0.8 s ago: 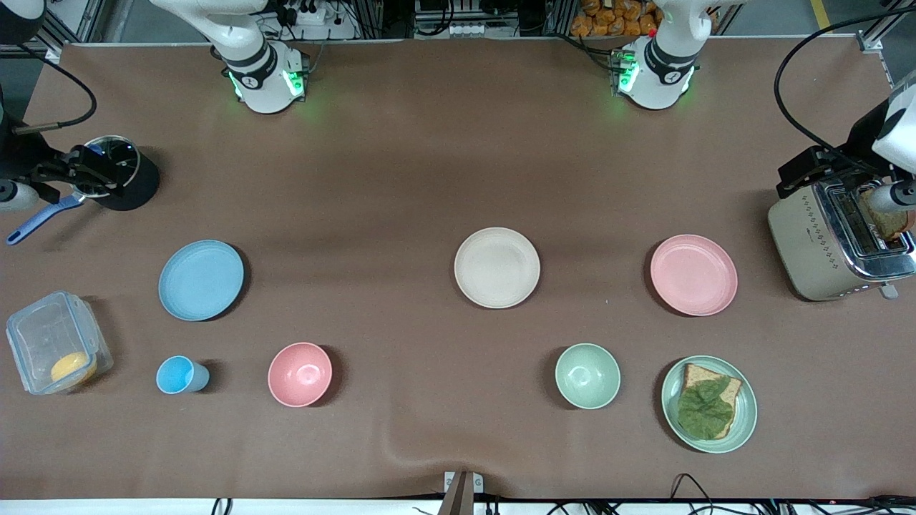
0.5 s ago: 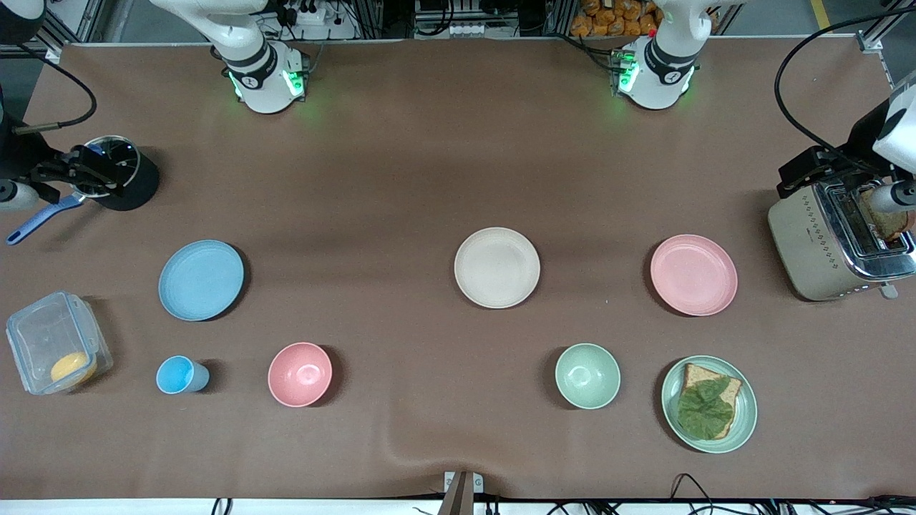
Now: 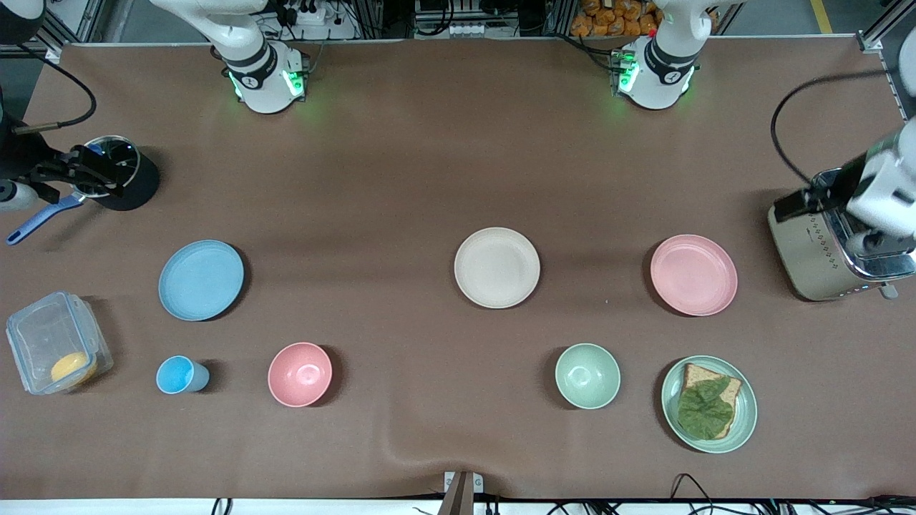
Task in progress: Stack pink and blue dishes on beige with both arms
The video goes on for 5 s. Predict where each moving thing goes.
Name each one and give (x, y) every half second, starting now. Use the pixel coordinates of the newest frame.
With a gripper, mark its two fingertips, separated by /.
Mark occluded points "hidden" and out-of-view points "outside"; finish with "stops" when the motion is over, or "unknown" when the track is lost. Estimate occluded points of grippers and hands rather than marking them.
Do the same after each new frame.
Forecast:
pink plate: (694, 275) (694, 275) (694, 275) (692, 277) (678, 290) (631, 286) (571, 275) (511, 265) (491, 263) stops
blue plate: (200, 280) (200, 280) (200, 280) (200, 280) (200, 280) (201, 281) (202, 281) (203, 282) (226, 278) (258, 272) (310, 265)
robot's left gripper: (779, 219)/(835, 210) (744, 270)/(783, 261) (725, 280)/(758, 270) (726, 278)/(744, 273) (729, 282)/(732, 282) (657, 277)/(659, 276) (566, 246)/(568, 245) (540, 247)/(542, 247) (522, 251)/(525, 251) (532, 274)/(562, 263) (670, 280)/(721, 265)
robot's right gripper: (60, 198)/(118, 192) (59, 198)/(117, 193) (72, 247)/(121, 248) (121, 284)/(159, 288) (145, 290)/(180, 293) (146, 285)/(178, 286) (165, 283)/(172, 284) (162, 281)/(164, 281) (162, 272)/(163, 271) (192, 264)/(193, 264) (265, 262)/(266, 262)

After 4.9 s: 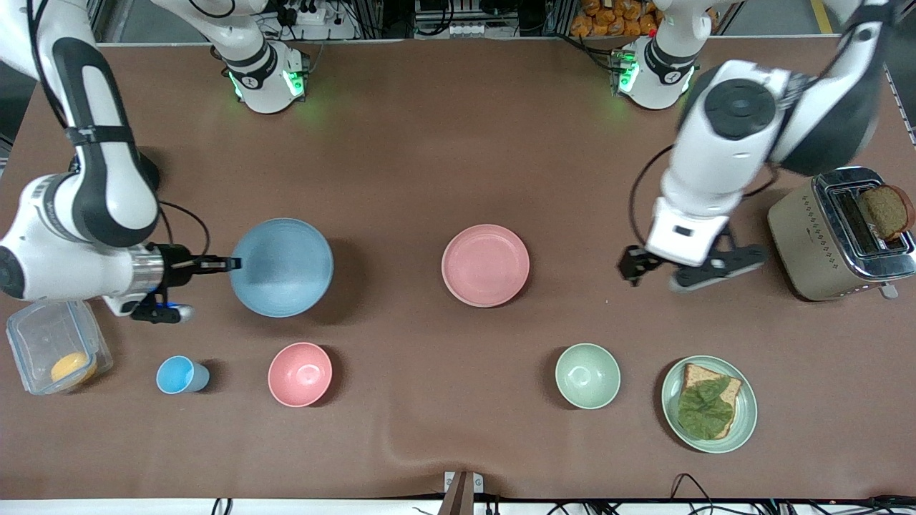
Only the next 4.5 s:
blue plate: (281, 267) (383, 258) (472, 251) (478, 256) (484, 262) stops
robot's left gripper: (633, 280)/(681, 264) (751, 267)/(807, 253) (811, 222)/(870, 208) (798, 223)/(856, 211) (784, 217)/(842, 207) (783, 217)/(840, 206) (783, 215)/(840, 205) (784, 210)/(841, 200) (769, 199)/(829, 194) unknown
robot's right gripper: (237, 262)/(238, 262) (362, 251)/(364, 251) (432, 234)/(433, 234) (448, 236)/(449, 236) (443, 240)/(449, 243) (364, 237)/(398, 249) (221, 244)/(264, 246) (139, 224)/(188, 220) (91, 196)/(147, 192) unknown

